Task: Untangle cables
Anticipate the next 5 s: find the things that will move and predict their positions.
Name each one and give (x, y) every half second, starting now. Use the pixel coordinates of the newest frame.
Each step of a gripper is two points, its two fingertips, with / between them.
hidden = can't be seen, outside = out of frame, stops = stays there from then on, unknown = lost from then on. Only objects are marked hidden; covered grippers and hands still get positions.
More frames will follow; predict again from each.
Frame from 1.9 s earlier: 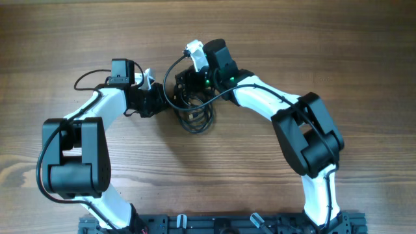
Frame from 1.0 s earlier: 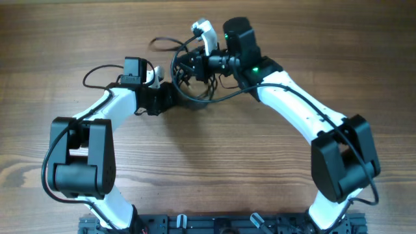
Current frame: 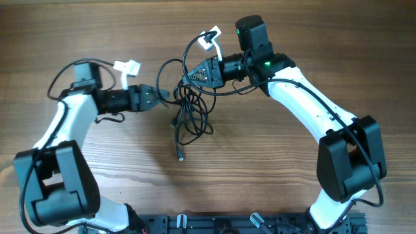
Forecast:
tangled black cables: (190, 109) (192, 109) (193, 106) (191, 95) (190, 87) (183, 90) (172, 91) (182, 90) (187, 91) (184, 90) (180, 90)
robot's left gripper: (162, 94)/(167, 94) (164, 93)/(166, 95) (183, 97)/(183, 97) (187, 91)/(187, 91) (187, 88)/(187, 88) (169, 93)/(170, 93) (160, 93)/(160, 93) (181, 95)/(181, 95) (182, 95)/(183, 95) (179, 96)/(179, 96) (149, 100)/(168, 94)
robot's right gripper: (183, 79)/(184, 79) (183, 79)/(184, 79) (184, 78)/(184, 78) (176, 62)/(176, 62) (197, 52)/(197, 53) (224, 63)/(225, 63) (238, 68)/(244, 72) (194, 74)/(205, 75) (190, 79)/(193, 79) (227, 87)/(227, 87) (259, 88)/(262, 90)

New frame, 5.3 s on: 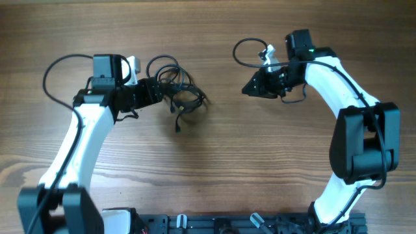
tangled black cables: (177, 89) (173, 90) (185, 95) (212, 97) (226, 97) (226, 97) (226, 97) (226, 97) (221, 94) (207, 90) (206, 93)
robot's left gripper: (145, 96)/(164, 90) (130, 96)/(141, 90) (131, 98)/(142, 93) (133, 97)/(142, 93) (134, 97)/(143, 92) (135, 97)/(144, 92) (137, 97)/(146, 92) (137, 97)/(146, 92) (137, 96)/(146, 91) (138, 96)/(147, 91) (151, 93)/(165, 88)
robot's right gripper: (243, 92)/(248, 93) (189, 90)/(202, 85) (187, 123)/(202, 119) (245, 126)/(262, 125) (219, 89)/(236, 88) (224, 91)/(224, 91) (213, 75)/(220, 74) (216, 88)/(234, 86) (217, 79)/(218, 79) (210, 63)/(210, 63) (210, 66)/(211, 66)

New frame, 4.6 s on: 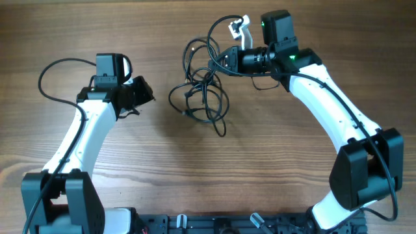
tangled black cables: (202, 88) (207, 95) (209, 97) (210, 98) (197, 98) (181, 99) (164, 100) (166, 95) (174, 96) (178, 96) (178, 97)
robot's left gripper: (141, 95)/(151, 90) (152, 93)/(168, 88) (157, 92)/(173, 89) (189, 97)/(203, 107) (196, 99)/(196, 99) (151, 98)/(151, 98) (132, 104)/(132, 103) (135, 99)/(135, 99) (137, 98)/(138, 97) (154, 98)/(155, 96) (153, 97)/(155, 96)
robot's right gripper: (209, 64)/(210, 64) (214, 69)/(214, 69) (219, 73)/(220, 73) (220, 73)/(220, 73) (224, 75)/(224, 75) (223, 81)/(223, 81) (236, 91)/(237, 91) (233, 84)/(234, 84) (234, 94)/(249, 99) (199, 94)/(213, 98) (189, 92)/(201, 97)

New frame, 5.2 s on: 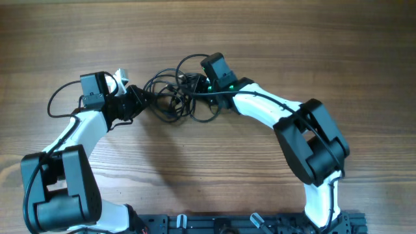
tangled black cables: (178, 97) (182, 100) (186, 103) (195, 105) (204, 107) (209, 108) (209, 108) (209, 109) (212, 101) (218, 98) (194, 113)
robot's left gripper: (153, 97)/(155, 96) (150, 97)/(152, 96) (147, 101)/(148, 100) (137, 106)/(144, 97) (141, 103)/(152, 90) stops
robot's right gripper: (192, 91)/(196, 93) (201, 81)/(201, 81) (214, 87)/(214, 87) (221, 90)/(221, 90) (218, 98)/(218, 98) (238, 97)/(243, 99) (238, 123)/(246, 125) (211, 127)/(213, 127) (226, 101)/(230, 100) (221, 118)/(226, 118) (166, 131)/(169, 130)

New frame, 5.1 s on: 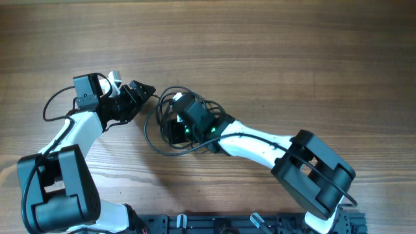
tangled black cables: (187, 117) (194, 120) (194, 120) (194, 121) (194, 121) (194, 121) (194, 121) (194, 120) (194, 118) (195, 117) (199, 112)
robot's left gripper: (144, 103)/(155, 90) (144, 103)/(155, 90) (158, 103)/(171, 93) (157, 103)/(171, 93) (158, 102)/(171, 92) (163, 108)/(173, 101) (171, 112)/(180, 107) stops
robot's right gripper: (164, 132)/(166, 132) (199, 119)/(204, 118) (194, 125)/(200, 123) (191, 131)/(197, 128) (197, 131)/(202, 129) (187, 128)/(196, 125) (191, 133)/(199, 131) (204, 140)/(212, 138) (188, 122)/(198, 119) (195, 126)/(201, 123) (200, 117)/(207, 113)

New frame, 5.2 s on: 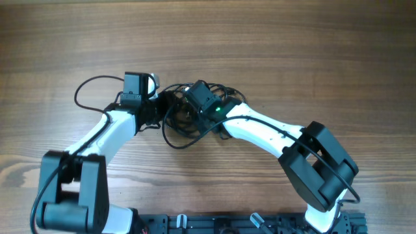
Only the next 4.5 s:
tangled black cables: (200, 110) (196, 109) (192, 109) (200, 109) (207, 125) (211, 135) (210, 135) (209, 129) (206, 123) (203, 117)
robot's left gripper: (169, 110)/(182, 103) (142, 106)/(153, 99) (137, 104)/(140, 102) (139, 103)/(142, 102) (140, 104)/(142, 102) (148, 103)/(149, 102) (182, 119)/(184, 118) stops
robot's right gripper: (201, 118)/(208, 113) (187, 140)/(189, 140) (188, 97)/(188, 97) (227, 124)/(227, 124) (215, 138)/(218, 138) (197, 148)/(198, 148) (204, 150)/(205, 150) (212, 135)/(212, 135) (219, 129)/(222, 126) (212, 117)/(219, 107)

